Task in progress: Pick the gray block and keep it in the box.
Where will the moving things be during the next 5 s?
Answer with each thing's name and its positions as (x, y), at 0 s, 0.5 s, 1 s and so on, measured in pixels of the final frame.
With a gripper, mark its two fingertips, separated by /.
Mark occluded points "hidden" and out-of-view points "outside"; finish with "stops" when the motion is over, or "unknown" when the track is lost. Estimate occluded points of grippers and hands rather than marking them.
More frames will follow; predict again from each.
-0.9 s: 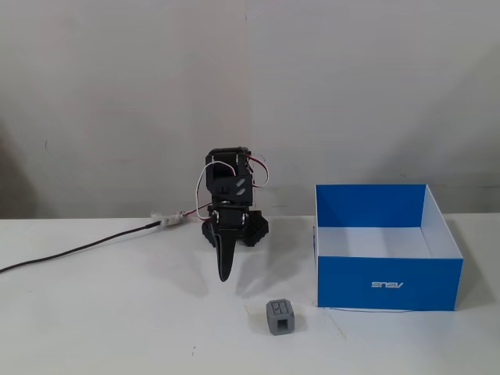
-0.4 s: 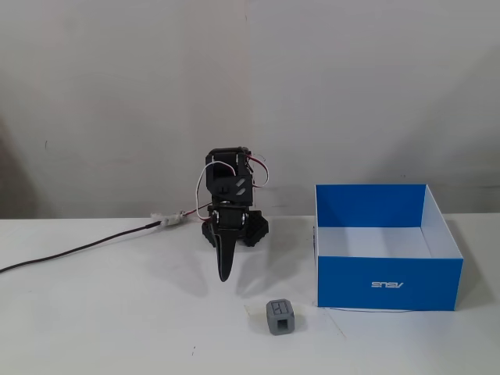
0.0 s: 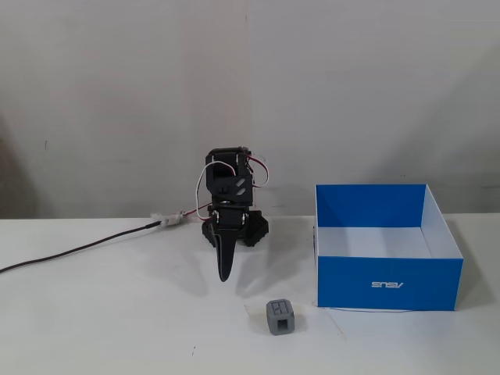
gray block: (280, 316) (280, 316) (280, 316) (280, 316) (280, 315) (280, 314) (303, 297) (341, 271) (377, 252) (402, 265) (402, 265)
gripper: (228, 281)/(228, 281) (234, 264)/(234, 264) (252, 227)/(252, 227) (268, 262)/(271, 273) (279, 305)/(283, 328) (284, 319)/(285, 328) (276, 266)/(278, 272) (342, 179)/(350, 177) (363, 201)/(394, 201) (312, 205)/(312, 205) (227, 247)/(227, 247)

